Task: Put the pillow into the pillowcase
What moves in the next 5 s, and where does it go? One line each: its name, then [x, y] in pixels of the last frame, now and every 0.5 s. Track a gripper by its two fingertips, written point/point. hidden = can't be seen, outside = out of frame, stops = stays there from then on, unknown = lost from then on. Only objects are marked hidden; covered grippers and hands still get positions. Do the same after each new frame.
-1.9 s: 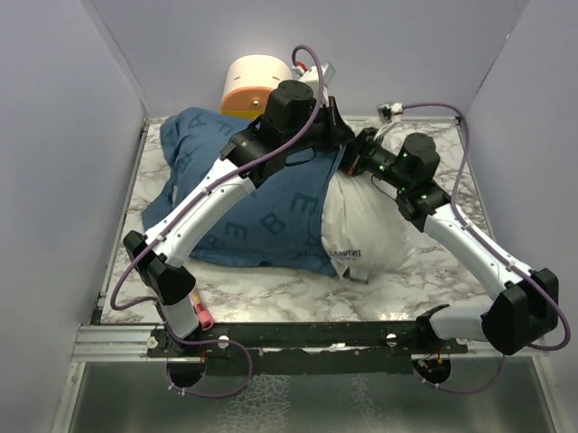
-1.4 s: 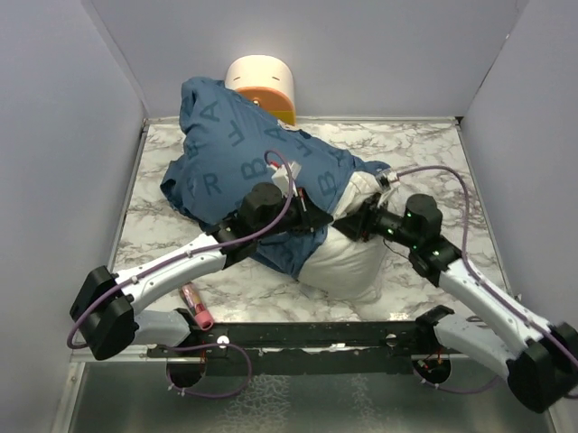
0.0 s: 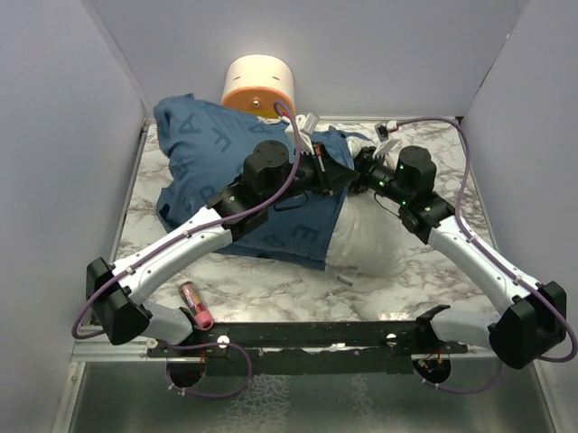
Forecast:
white pillow: [291, 194] [281, 189] [270, 184] [260, 179] [261, 175] [262, 172] [262, 171] [263, 174] [275, 190] [275, 204] [281, 202]
blue lettered pillowcase: [248, 185] [240, 185] [231, 185] [222, 185] [222, 181] [221, 178] [221, 177] [227, 180] [249, 196] [240, 210] [244, 206]
robot's left gripper: [360, 175]/[360, 175] [332, 184]/[332, 184] [318, 150]/[331, 150] [311, 196]/[324, 198] [304, 195]/[325, 195] [297, 168]/[314, 166] [304, 171]/[305, 171] [321, 170]/[321, 170] [355, 159]/[355, 159] [348, 216]/[348, 216] [318, 206]/[328, 209]
robot's right gripper: [325, 172]/[327, 171] [342, 194]/[359, 188] [355, 203]/[382, 192] [343, 230]/[369, 222] [338, 214]/[364, 205] [343, 175]/[370, 170] [334, 176]/[358, 173] [329, 177]/[331, 176] [329, 177]/[330, 177] [326, 218]/[328, 218] [359, 192]/[382, 187]

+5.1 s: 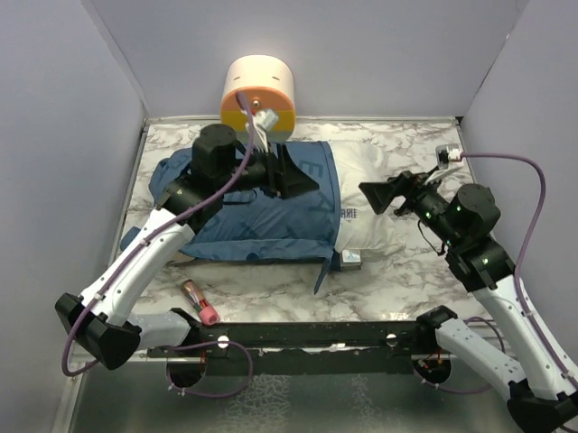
white pillow: [283, 200] [284, 200] [283, 207] [277, 224] [272, 236] [270, 240] [268, 234] [265, 223] [266, 231] [266, 232] [265, 212]
blue lettered pillowcase: [246, 204] [248, 204] [245, 209] [238, 223] [232, 232] [229, 235] [225, 231] [222, 226] [225, 230] [224, 231] [226, 208]
robot's left gripper: [309, 183]/[320, 186] [278, 144]/[297, 141] [259, 149]/[276, 146] [265, 135]/[282, 130] [298, 169]/[321, 168] [308, 174]/[320, 175] [329, 145]/[329, 145] [292, 116]/[315, 118] [284, 174]/[310, 176] [299, 193]/[302, 193] [309, 115]/[309, 115]
robot's right gripper: [361, 182]/[388, 177] [366, 143]/[387, 156] [344, 164]/[351, 173] [344, 182]/[345, 181] [335, 222]/[336, 219] [338, 228]/[339, 226] [331, 208]/[332, 206] [320, 172]/[321, 170] [331, 207]/[332, 205] [332, 219]/[333, 217] [317, 146]/[318, 144]

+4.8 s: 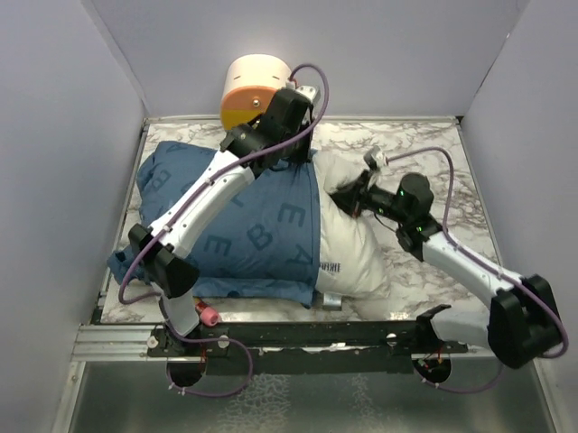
white pillow: [266, 223] [263, 196] [263, 188] [264, 189] [262, 189] [260, 192] [260, 193] [258, 190] [272, 182] [318, 163] [325, 168]
blue lettered pillowcase: [226, 223] [227, 184] [226, 171] [226, 174] [226, 179] [227, 182] [228, 182] [228, 184] [243, 174] [282, 137] [286, 141]
robot's left gripper: [310, 154]/[310, 154] [294, 133]/[294, 133] [307, 205]/[307, 205] [305, 208]/[305, 208] [297, 182]/[312, 188] [320, 138]/[344, 143] [334, 160]/[336, 161] [359, 138]/[359, 138] [375, 113]/[375, 113] [420, 74]/[420, 74] [423, 91]/[423, 91]
robot's right gripper: [323, 195]/[324, 194] [319, 153]/[320, 151] [342, 235]/[353, 211] [347, 182]/[373, 164] [344, 208]/[345, 206] [341, 212]/[342, 210] [340, 215]/[341, 214] [341, 202]/[342, 201] [315, 161]/[316, 160] [334, 121]/[335, 120] [327, 141]/[330, 139]

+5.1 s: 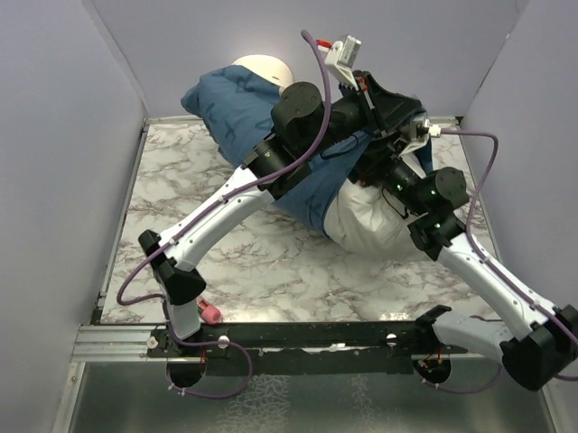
white pillow: [323, 171] [315, 183] [312, 173] [312, 134] [237, 212] [233, 218] [237, 206] [233, 194] [254, 194] [268, 199] [268, 196]
blue lettered pillowcase: [284, 144] [281, 165] [278, 158] [266, 128] [204, 211] [201, 219] [208, 208] [201, 193] [224, 181] [234, 176] [233, 172]
robot's left gripper: [419, 99]/[419, 99] [347, 103]/[347, 103] [367, 99]/[367, 99] [407, 64]/[407, 64] [365, 171]/[365, 171] [315, 151]/[315, 151] [327, 128]/[327, 128] [345, 118]/[345, 118] [352, 106]/[353, 106] [301, 114]/[323, 114] [265, 219]/[280, 217]
robot's right gripper: [329, 149]/[336, 143] [366, 181]/[393, 159] [356, 205]/[383, 188] [334, 104]/[336, 103] [309, 206]/[314, 203] [350, 212]/[374, 185] [355, 211]/[378, 197] [327, 189]/[331, 184] [327, 218]/[330, 216] [339, 217]/[365, 210] [333, 260]/[348, 241]

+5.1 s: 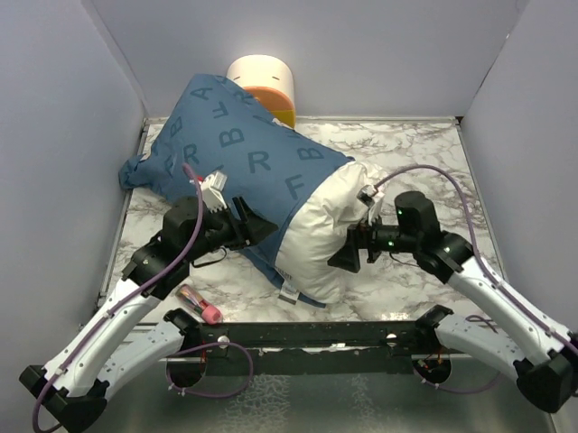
white pillow: [267, 195] [256, 185] [253, 180] [253, 180] [247, 180] [231, 177] [221, 179] [221, 186] [221, 194] stops
blue lettered pillowcase: [233, 171] [224, 167] [221, 167] [221, 167] [216, 170] [202, 178] [193, 186] [190, 193] [187, 200] stops
robot's left gripper: [263, 229]/[278, 226] [257, 265]/[272, 257] [260, 282]/[272, 273] [264, 267]/[275, 259] [278, 252]/[281, 250] [283, 236]/[283, 236] [294, 237]/[294, 237] [294, 246]/[304, 246] [283, 199]/[299, 203] [319, 167]/[346, 189] [306, 173]/[329, 198]
robot's right gripper: [328, 261]/[344, 245] [314, 217]/[328, 216] [333, 226]/[352, 212] [321, 268]/[339, 261] [302, 248]/[320, 244] [288, 206]/[289, 206] [261, 206]/[262, 207] [272, 219]/[281, 216] [322, 235]/[336, 222] [347, 220]/[364, 230] [356, 215]/[369, 231]

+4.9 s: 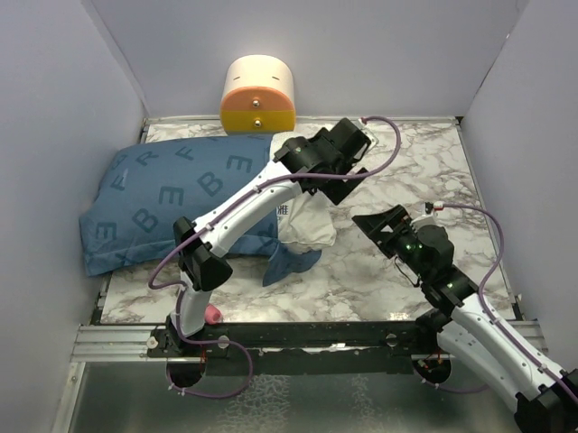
white pillow: [220, 198] [219, 197] [215, 188] [217, 197] [245, 197] [240, 214] [238, 215] [238, 215] [241, 213] [244, 210] [252, 206]
blue lettered pillowcase: [185, 204] [185, 204] [185, 197] [185, 203] [213, 207] [204, 212] [202, 209] [202, 209] [205, 209] [209, 208] [218, 209]
robot's left gripper: [309, 165]/[334, 191] [297, 190]/[298, 192] [286, 156]/[287, 156] [296, 176]/[296, 176] [309, 186]/[309, 186] [308, 216]/[320, 223] [298, 173]/[316, 182] [285, 181]/[301, 187] [278, 179]/[290, 185] [295, 181]/[295, 181] [323, 167]/[323, 167]
robot's right gripper: [356, 216]/[369, 231] [349, 217]/[363, 234] [318, 202]/[333, 214] [309, 205]/[313, 208] [358, 192]/[359, 193] [364, 209]/[380, 213] [348, 181]/[358, 184] [321, 194]/[332, 198] [322, 196]/[327, 198] [318, 194]/[321, 196] [311, 171]/[312, 171]

